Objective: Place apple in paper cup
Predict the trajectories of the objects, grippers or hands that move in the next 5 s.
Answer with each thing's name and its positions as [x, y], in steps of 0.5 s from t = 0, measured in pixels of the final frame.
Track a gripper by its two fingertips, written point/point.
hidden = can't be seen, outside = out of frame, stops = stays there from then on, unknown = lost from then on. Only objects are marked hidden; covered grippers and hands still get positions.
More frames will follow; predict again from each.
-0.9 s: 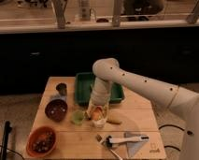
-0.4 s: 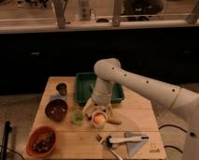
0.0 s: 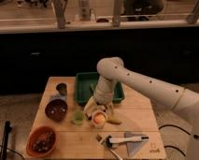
robot's right gripper: [110, 117]/[87, 116] [111, 114]/[88, 113] [111, 112]/[88, 112] stops

